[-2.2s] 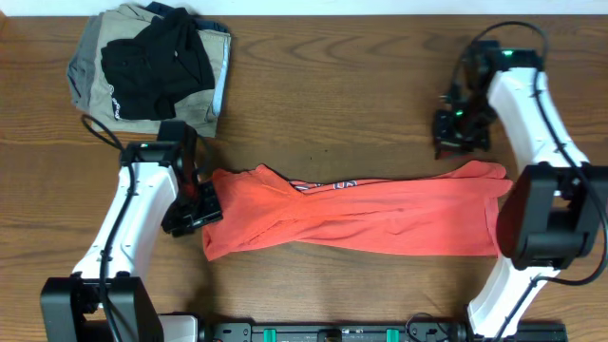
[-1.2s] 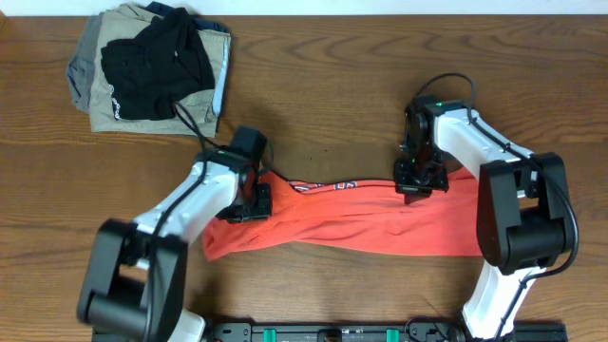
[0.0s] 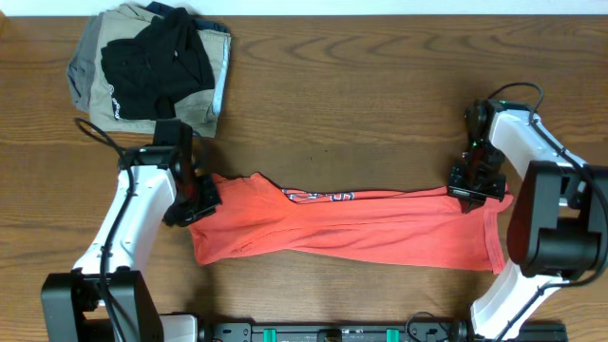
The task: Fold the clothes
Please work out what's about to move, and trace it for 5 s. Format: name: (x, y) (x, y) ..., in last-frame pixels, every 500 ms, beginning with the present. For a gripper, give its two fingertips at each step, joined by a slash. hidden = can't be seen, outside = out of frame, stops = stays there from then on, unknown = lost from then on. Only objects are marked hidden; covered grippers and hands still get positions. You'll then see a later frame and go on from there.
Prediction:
red t-shirt: (350, 224) (350, 224) (345, 224) (327, 223) (306, 223) (306, 223) (300, 223) (313, 222) (380, 209) (367, 210) (342, 214)
robot's left gripper: (205, 213)/(212, 210) (225, 214)/(233, 212) (223, 220)/(230, 217) (196, 220)/(203, 216) (172, 224)/(184, 216) (161, 218)/(199, 190) (161, 218)/(199, 189) (161, 218)/(199, 189) (162, 219)/(199, 191) (165, 225)/(202, 196) (165, 225)/(202, 196)
robot's right gripper: (465, 211)/(465, 211) (476, 209)/(477, 209) (496, 204)/(496, 204) (492, 196)/(492, 196) (457, 184)/(495, 203) (432, 182)/(462, 198) (403, 203)/(408, 206) (438, 199)/(438, 199) (503, 176)/(504, 176) (451, 175)/(452, 176) (403, 190)/(404, 190)

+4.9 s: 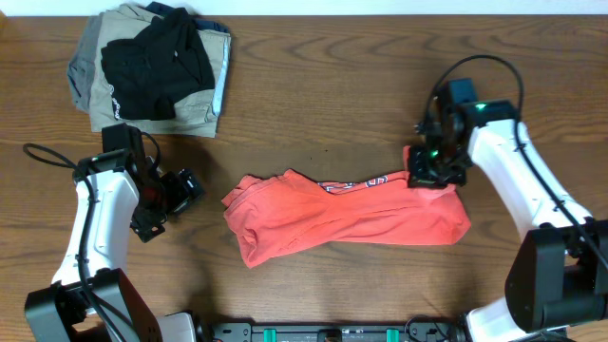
robot's right gripper: (410, 185)/(411, 185) (381, 200)/(385, 201) (360, 206)/(395, 209) (401, 188)/(447, 193) (394, 213)/(399, 213) (368, 234)/(378, 234) (346, 218)/(385, 213) (346, 201)/(377, 196) (339, 206)/(366, 202) (354, 200)/(354, 200) (359, 180)/(359, 180)

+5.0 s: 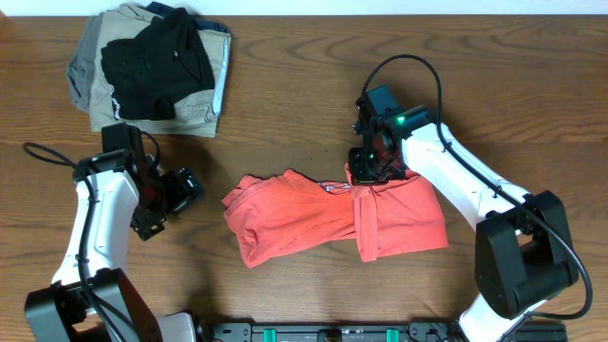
robot's right gripper: (359, 180)/(359, 180) (348, 174)/(359, 174) (346, 185)/(372, 185) (356, 192)/(366, 191) (323, 198)/(333, 197) (357, 195)/(370, 195) (354, 228)/(356, 227) (323, 231)/(323, 231) (373, 217)/(375, 216) (349, 247)/(351, 247) (316, 237)/(316, 237)

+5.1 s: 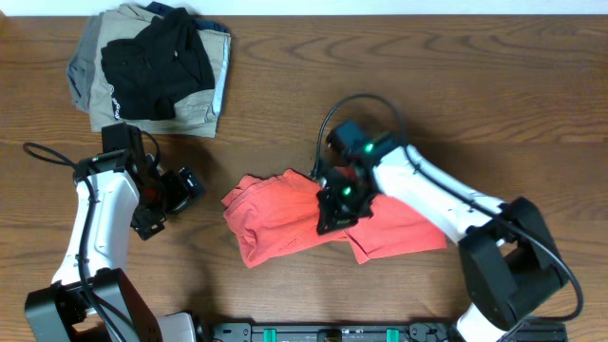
red t-shirt: (335, 215) (335, 215) (335, 215) (336, 215) (335, 216) (317, 216) (296, 214) (295, 215) (305, 219) stops
robot's left gripper: (164, 222)/(202, 194) (180, 226)/(215, 200) (209, 253)/(240, 229) (238, 229)/(270, 214) (250, 224)/(251, 223) (196, 197)/(197, 196) (230, 181)/(231, 181) (303, 192)/(305, 192) (329, 222)/(331, 222) (315, 225)/(347, 233) (317, 214)/(351, 221)
robot's right gripper: (319, 232)/(319, 232) (389, 170)/(434, 172) (428, 163)/(474, 172) stops

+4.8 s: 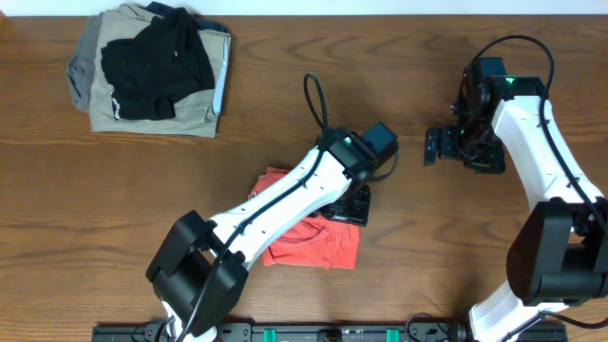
robot's left gripper: (319, 214)/(351, 220) (318, 215)/(353, 222) (348, 201)/(349, 201) (348, 201)/(373, 204) (378, 229)/(401, 243) (301, 193)/(341, 205) (284, 201)/(322, 210) (288, 195)/(320, 203) (293, 202)/(297, 203) (295, 188)/(296, 188) (306, 197)/(312, 198)

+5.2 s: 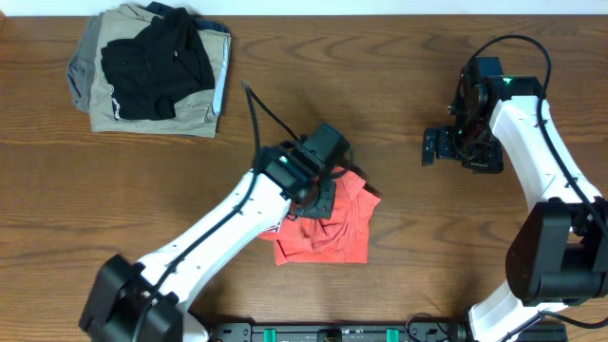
red t-shirt: (318, 215) (318, 215) (318, 215) (322, 214) (330, 214) stops
robot's left gripper: (311, 205)/(317, 206) (344, 236)/(350, 237) (322, 209)/(354, 220) (318, 195)/(339, 198) (342, 197)/(360, 202) (366, 214)/(385, 222) (321, 222)/(351, 233) (291, 225)/(329, 234) (302, 230)/(337, 239) (310, 237)/(345, 248) (323, 238)/(324, 239)

